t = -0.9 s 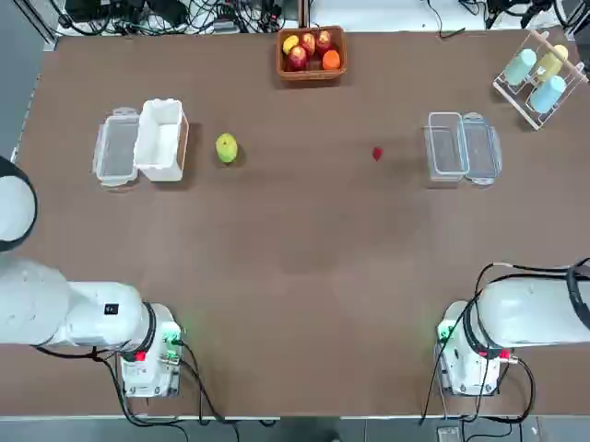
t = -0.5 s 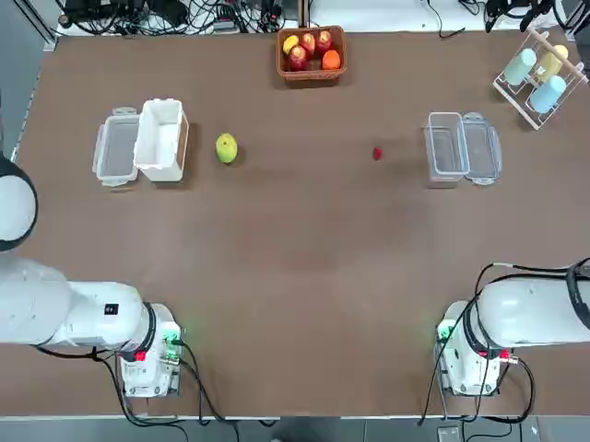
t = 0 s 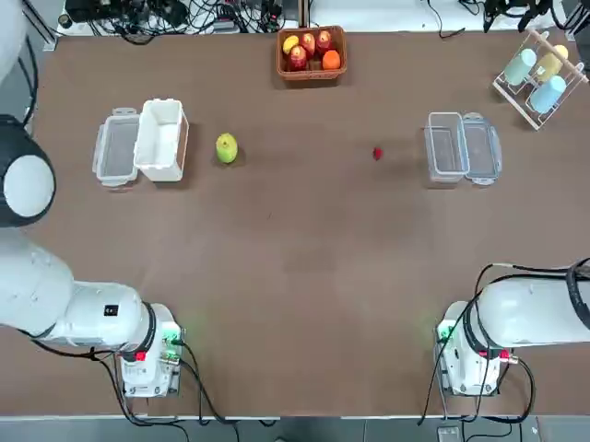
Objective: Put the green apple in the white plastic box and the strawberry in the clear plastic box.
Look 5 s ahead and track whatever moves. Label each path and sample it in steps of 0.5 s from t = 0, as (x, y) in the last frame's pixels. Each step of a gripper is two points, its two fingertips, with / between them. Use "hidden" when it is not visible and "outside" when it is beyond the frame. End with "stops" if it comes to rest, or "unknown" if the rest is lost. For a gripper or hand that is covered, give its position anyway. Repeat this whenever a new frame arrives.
green apple: (227, 148) (227, 148) (227, 148) (227, 148) (227, 148) (225, 147) (222, 145) (191, 101) (152, 105) (159, 122) (163, 132)
left gripper: (122, 32)/(158, 29) (175, 63)/(206, 57) (197, 108)/(224, 101) (202, 132)/(228, 125) (209, 146)/(233, 137) (212, 151)/(236, 140) (211, 149)/(233, 140) (178, 106)/(203, 96) (139, 110)/(165, 99) (147, 127)/(172, 116) (151, 138)/(175, 127)
right gripper: (486, 32)/(520, 31) (442, 46)/(474, 49) (396, 90)/(422, 94) (377, 124)/(399, 130) (368, 145)/(388, 151) (367, 154)/(386, 160) (366, 158)/(384, 163) (372, 159)/(381, 163) (372, 159)/(382, 163) (373, 154)/(383, 157) (386, 135)/(396, 139)

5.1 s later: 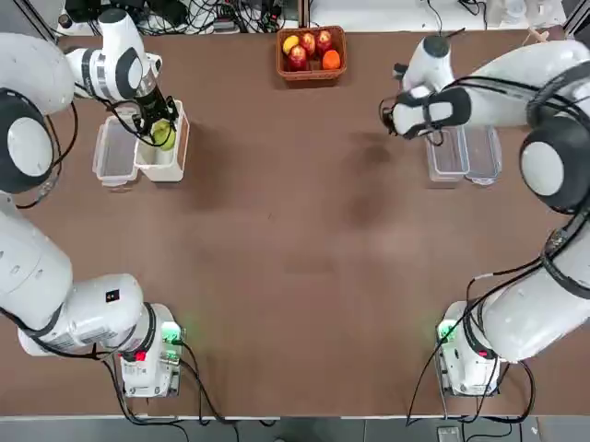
green apple: (163, 134) (166, 146) (156, 160) stops
left gripper: (152, 140)/(175, 129) (149, 142)/(174, 128) (140, 125)/(168, 114) (127, 74)/(159, 61) (106, 41)/(141, 34) (99, 35)/(134, 30) (96, 34)/(132, 30) stops
right gripper: (389, 132)/(398, 135) (428, 117)/(437, 121) (444, 132)/(454, 134) (445, 142)/(454, 144) (443, 142)/(458, 146) (448, 120)/(468, 122) (454, 93)/(478, 93) (460, 66)/(489, 64) (476, 39)/(509, 39) (478, 32)/(512, 32) (478, 30)/(512, 29)

